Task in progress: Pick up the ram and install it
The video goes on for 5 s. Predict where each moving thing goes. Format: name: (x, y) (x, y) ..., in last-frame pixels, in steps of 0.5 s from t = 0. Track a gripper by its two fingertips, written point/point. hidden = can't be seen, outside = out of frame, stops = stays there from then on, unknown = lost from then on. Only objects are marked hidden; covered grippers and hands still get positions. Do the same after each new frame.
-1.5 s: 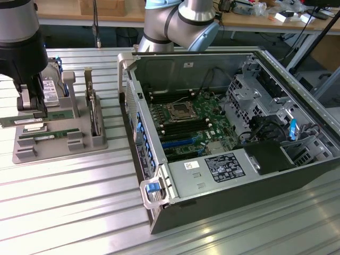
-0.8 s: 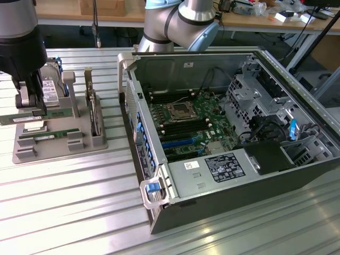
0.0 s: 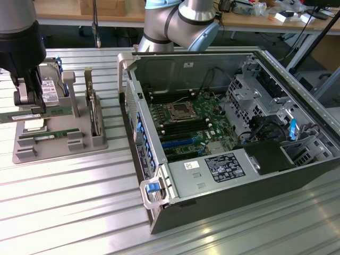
green RAM stick: (35, 114) (33, 112) (32, 109) (31, 107) (31, 105) (30, 103) (29, 101) (28, 98) (27, 96) (26, 94) (25, 92)
gripper: (40, 111)/(40, 111) (39, 108)/(39, 109) (38, 105)/(38, 106) (37, 103)/(37, 104) (36, 101)/(36, 102) (35, 99)/(35, 100) (34, 97)/(34, 98) (33, 94)/(33, 95) (32, 92)/(32, 93) (32, 90)/(32, 90) (31, 87)/(31, 88)

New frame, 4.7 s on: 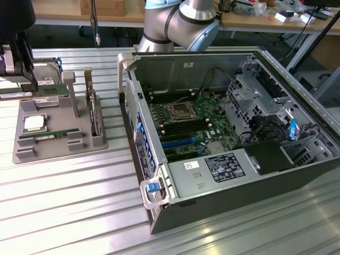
green RAM stick: (25, 93) (25, 91) (24, 89) (23, 86) (23, 84) (22, 82) (21, 80) (20, 78) (19, 75) (18, 72) (17, 68)
gripper: (31, 89)/(31, 89) (30, 86)/(30, 87) (30, 84)/(30, 85) (29, 83)/(29, 84) (28, 81)/(28, 82) (28, 79)/(27, 79) (27, 76)/(27, 77) (26, 74)/(26, 75) (25, 72)/(25, 72) (24, 68)/(24, 69) (22, 65)/(22, 66)

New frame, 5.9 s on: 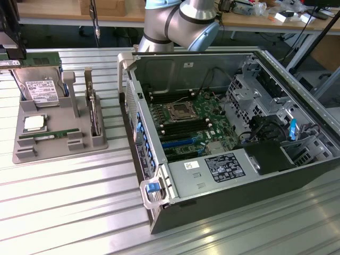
green RAM stick: (14, 61) (13, 58) (12, 55) (12, 52) (11, 48) (10, 45) (8, 41) (7, 36) (7, 36) (10, 36) (15, 38)
gripper: (19, 57)/(19, 58) (18, 54)/(18, 55) (17, 52)/(17, 52) (16, 48)/(15, 49) (14, 44)/(14, 45) (13, 40)/(13, 41) (11, 36)/(11, 37) (10, 32)/(10, 32) (9, 31)/(9, 32) (13, 32)/(13, 33) (19, 34)/(19, 35)

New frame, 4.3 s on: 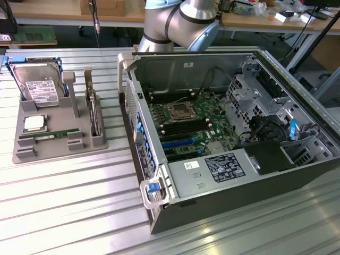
green RAM stick: (7, 36) (13, 37) (18, 39) (23, 40) (29, 42) (35, 43) (41, 45) (46, 46) (50, 48) (54, 49) (60, 50)
gripper: (10, 31)/(10, 32) (17, 33)/(17, 34) (22, 35)/(21, 35) (28, 36)/(28, 37) (35, 38)/(35, 39) (41, 39)/(41, 40) (47, 41)/(47, 41) (52, 42)/(52, 43) (57, 44)/(57, 45) (62, 45)/(62, 46) (68, 47)/(69, 47)

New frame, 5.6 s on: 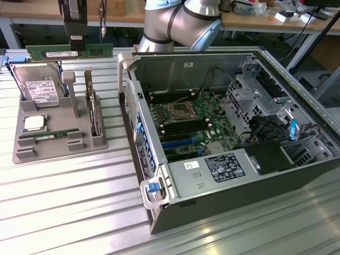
green RAM stick: (71, 52) (77, 53) (84, 54) (92, 55) (98, 56) (106, 56) (116, 57) (123, 58) (130, 58) (136, 59) (141, 60)
gripper: (78, 48)/(78, 49) (84, 49)/(85, 50) (91, 50)/(91, 51) (98, 51)/(98, 52) (108, 52)/(108, 53) (113, 52)/(114, 53) (122, 53)/(123, 54) (127, 54)/(128, 54) (135, 55)/(136, 55) (142, 55)/(142, 56) (147, 56)/(147, 56)

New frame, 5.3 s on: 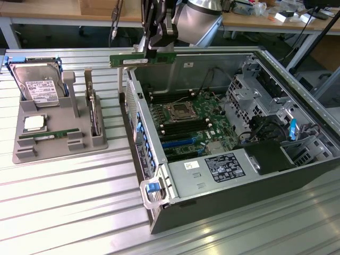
green RAM stick: (143, 60) (149, 60) (154, 61) (159, 61) (164, 62) (169, 62) (174, 63) (179, 64) (182, 65) (186, 65) (189, 66)
gripper: (150, 56)/(151, 57) (155, 56)/(155, 57) (159, 57)/(159, 58) (164, 58)/(165, 58) (169, 58)/(169, 59) (174, 59)/(175, 60) (180, 60)/(180, 60) (184, 60)/(185, 61) (188, 61)/(188, 61) (193, 61)/(193, 62) (196, 62)/(196, 63)

